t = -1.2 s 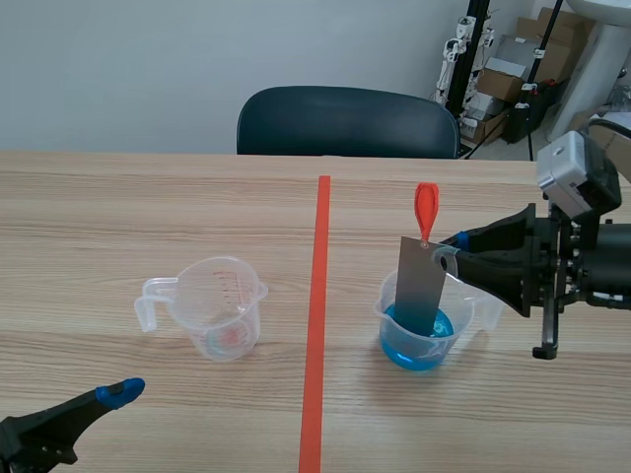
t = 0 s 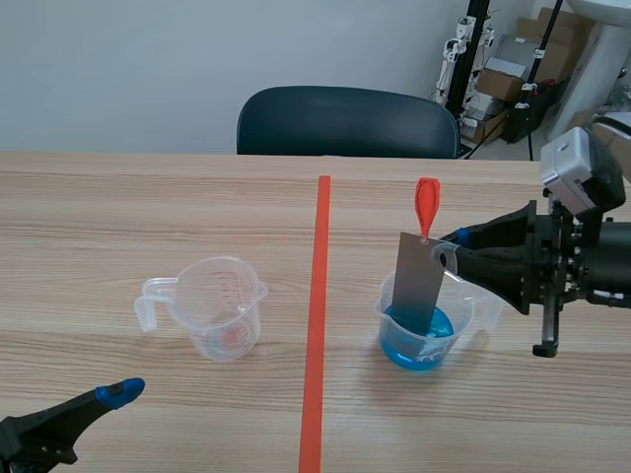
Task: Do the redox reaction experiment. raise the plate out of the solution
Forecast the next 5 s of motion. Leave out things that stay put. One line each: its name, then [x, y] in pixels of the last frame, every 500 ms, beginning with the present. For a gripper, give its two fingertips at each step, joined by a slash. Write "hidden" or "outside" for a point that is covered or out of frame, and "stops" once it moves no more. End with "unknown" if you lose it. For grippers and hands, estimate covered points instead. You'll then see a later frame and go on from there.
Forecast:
metal plate with red loop: [418, 272] [420, 254] [434, 228] [450, 197] [455, 155] [446, 138] [443, 142] [447, 147] stops
robot's left gripper: [142, 398]/outside [137, 401]/outside [1, 466]/outside outside outside outside [55, 226]/[55, 226] [200, 232]/[200, 232] [257, 213]/[257, 213] [305, 224]/[305, 224] [318, 230]/[318, 230]
robot's right gripper: [445, 244]/[445, 243] [456, 223]/[456, 222] [471, 193]/[471, 192] [509, 148]/[509, 148] [507, 99]/[507, 99] [497, 85]/[498, 84] [495, 74]/[495, 73] [493, 95]/[493, 95] stops

